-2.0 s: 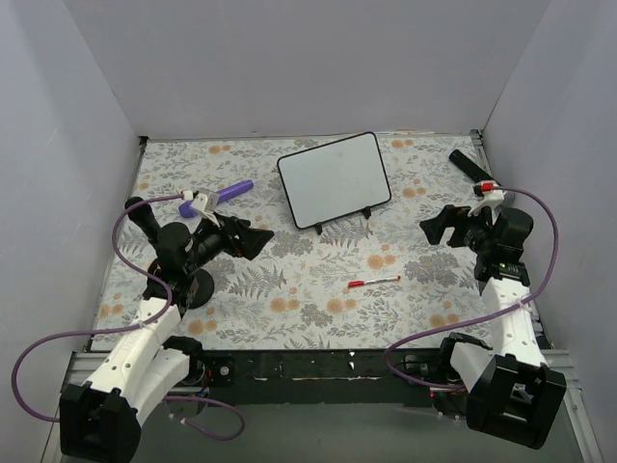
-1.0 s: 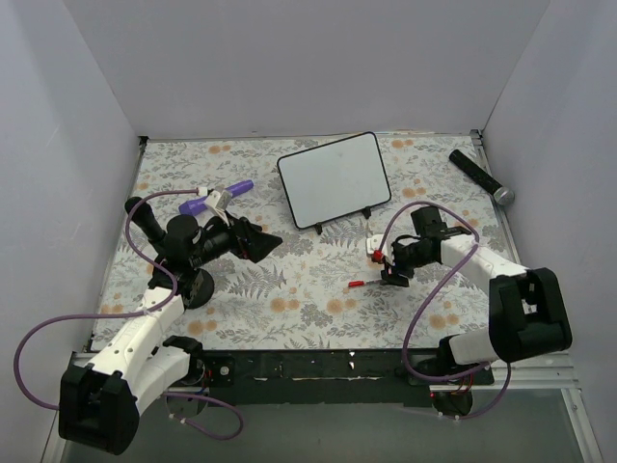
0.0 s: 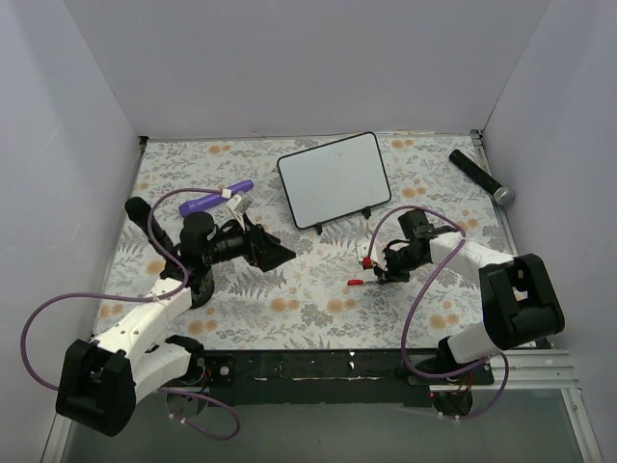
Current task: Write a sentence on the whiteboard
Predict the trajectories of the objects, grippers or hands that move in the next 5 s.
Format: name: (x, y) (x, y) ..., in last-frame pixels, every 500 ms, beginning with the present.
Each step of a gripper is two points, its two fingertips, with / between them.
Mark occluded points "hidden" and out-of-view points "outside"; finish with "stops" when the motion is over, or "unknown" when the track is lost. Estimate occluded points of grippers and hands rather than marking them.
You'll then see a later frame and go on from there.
white marker pen: (375, 281) (369, 280) (362, 283) (357, 284) (354, 284) (356, 283) (353, 285) (351, 282) (349, 270) (350, 256) (353, 251)
red marker cap: (355, 283) (349, 281) hidden hidden (330, 288) (329, 289) (328, 292) (327, 291) (326, 281) (327, 270) (330, 265)
robot's left gripper: (281, 242)/(296, 254) (317, 285)/(330, 282) (345, 284)/(353, 282) (351, 286)/(353, 286) (333, 293)/(334, 295) (335, 289)/(336, 291) (334, 294)/(335, 295) (332, 295)/(333, 296) (332, 278)/(333, 280) (332, 267)/(333, 268) (335, 264)/(336, 266)
robot's right gripper: (378, 280)/(378, 280) (372, 279)/(372, 278) (368, 281)/(368, 281) (368, 285)/(367, 280) (365, 305)/(357, 274) (359, 301)/(350, 276) (356, 293)/(348, 274) (356, 290)/(346, 268) (353, 270)/(343, 249) (355, 277)/(346, 258) (353, 270)/(345, 255)

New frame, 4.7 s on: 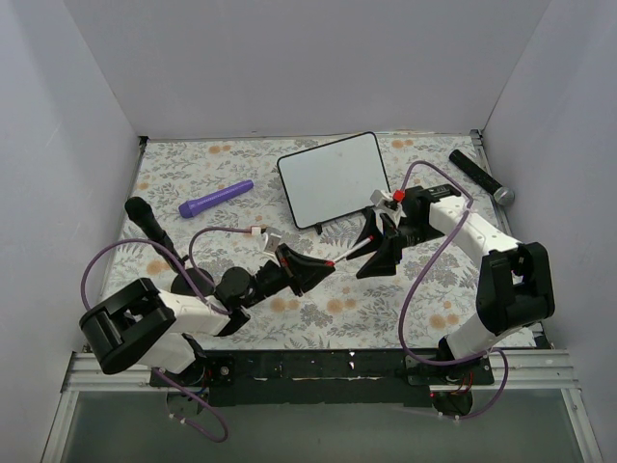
white marker pen: (351, 251) (354, 252) (356, 256) (356, 256) (355, 257) (351, 259) (362, 255) (368, 258) stops
red marker cap: (328, 265) (331, 266) (332, 269) (332, 269) (333, 270) (333, 271) (344, 266) (349, 270) (351, 275) stops
robot's left gripper: (333, 264)/(334, 266) (336, 265)/(337, 266) (337, 267)/(339, 268) (338, 267)/(339, 269) (339, 269)/(341, 271) (329, 252)/(340, 277) (333, 248)/(347, 279) (353, 267)/(361, 288) (357, 280)/(358, 282) stops
robot's right gripper: (355, 274)/(346, 256) (352, 269)/(345, 256) (351, 267)/(347, 259) (351, 268)/(346, 260) (349, 265)/(348, 263) (348, 262)/(347, 261) (362, 255)/(361, 252) (364, 263)/(364, 260) (364, 270)/(364, 267) (361, 274)/(359, 264) (360, 268)/(359, 266)

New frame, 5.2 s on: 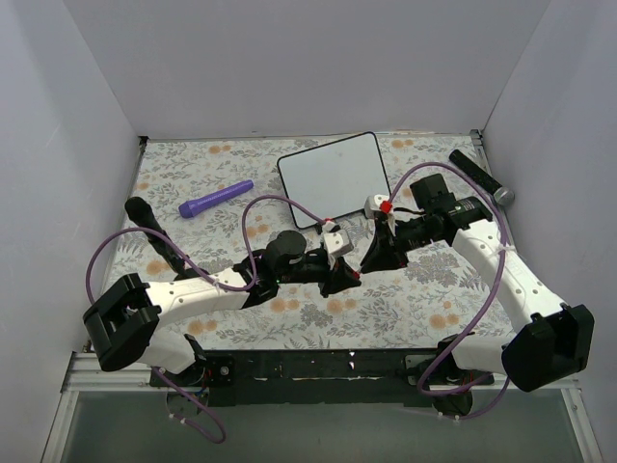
white marker pen: (373, 258) (385, 243) (390, 249) stops
red marker cap: (355, 276) (320, 283) hidden hidden hidden (270, 268) stops
robot's left gripper: (359, 278)/(360, 281) (324, 288)/(326, 291) (286, 279)/(289, 279) (271, 269)/(276, 269) (264, 266)/(276, 267) (269, 247)/(296, 249) (276, 226)/(308, 228) (277, 220)/(306, 220) (277, 221)/(305, 221) (279, 210)/(305, 209) (274, 197)/(297, 192)
robot's right gripper: (360, 268)/(360, 265) (379, 237)/(379, 235) (384, 251)/(385, 249) stops

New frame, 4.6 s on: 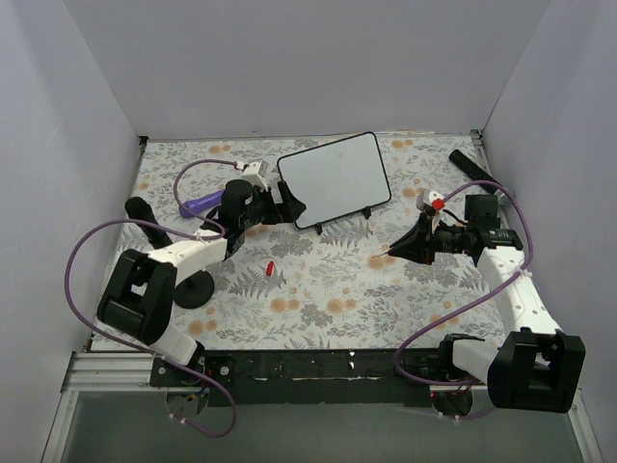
black-framed whiteboard: (334, 180) (334, 180) (334, 180) (334, 180) (334, 180) (333, 185) (332, 195) (330, 206) (325, 236) (341, 262) (350, 266)
white marker pen: (394, 250) (394, 250) (394, 250) (394, 251) (394, 251) (395, 251) (397, 252) (399, 253) (402, 257) (394, 264) (390, 265)
robot's left gripper: (278, 207)/(304, 205) (277, 196)/(297, 191) (285, 192)/(295, 190) (294, 190)/(299, 189) (297, 191)/(300, 191) (300, 189)/(301, 189) (294, 170)/(295, 170) (296, 198)/(297, 199) (292, 254)/(292, 254) (312, 276)/(313, 277) (319, 278)/(320, 278)
robot's right gripper: (388, 249)/(389, 247) (388, 249)/(389, 247) (388, 249)/(389, 247) (388, 250)/(389, 248) (388, 250)/(389, 248) (388, 250)/(389, 248) (388, 250)/(389, 248) (390, 253)/(391, 250) (395, 257)/(395, 254) (389, 265)/(389, 262) (384, 267)/(384, 264)

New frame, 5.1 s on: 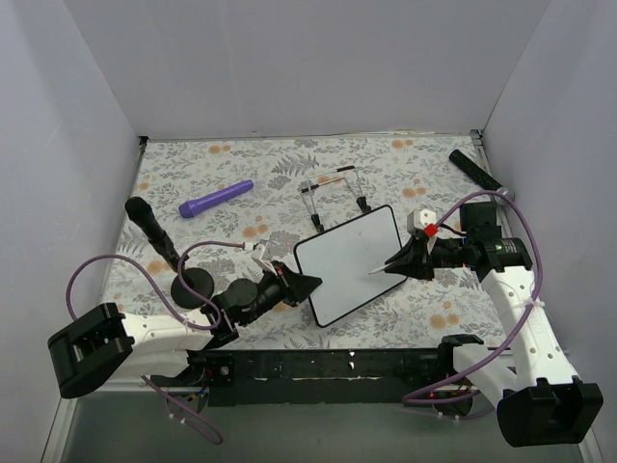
black-framed whiteboard: (351, 265) (355, 267) (357, 270) (359, 271) (359, 272) (359, 272) (359, 271) (359, 271) (359, 270) (360, 269) (366, 266)
white marker pen: (389, 265) (382, 267) (374, 267) (371, 262) (368, 262) (362, 261) (360, 260) (359, 259) (359, 257) (362, 258) (364, 259)
robot's left gripper: (320, 278)/(321, 278) (324, 280)/(325, 280) (326, 282)/(327, 282) (327, 283)/(329, 283) (329, 284)/(330, 284) (329, 284)/(330, 284) (329, 283)/(330, 284) (329, 283)/(330, 284) (330, 283)/(331, 284) (330, 283)/(331, 284) (337, 282)/(338, 282)
robot's right gripper: (384, 266)/(384, 264) (375, 270)/(375, 267) (368, 268)/(368, 266) (366, 264)/(366, 261) (363, 264)/(363, 261) (355, 265)/(354, 262) (352, 263)/(352, 260) (352, 268)/(352, 265) (352, 263)/(352, 260) (355, 260)/(355, 257) (357, 262)/(357, 259)

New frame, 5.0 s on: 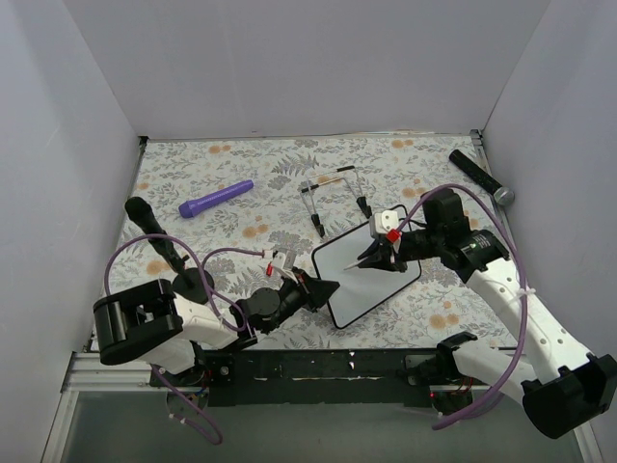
white marker pen: (364, 259) (362, 257) (362, 257) (357, 252) (354, 246) (357, 254) (358, 259) (357, 257) (355, 253) stops
robot's right gripper: (357, 263)/(357, 259) (355, 259)/(355, 256) (353, 259)/(353, 256) (348, 254)/(349, 251) (346, 248)/(346, 246) (346, 251)/(346, 248) (349, 262)/(349, 259) (347, 259)/(347, 256) (345, 254)/(345, 252) (345, 246)/(346, 243) (346, 249)/(347, 246)

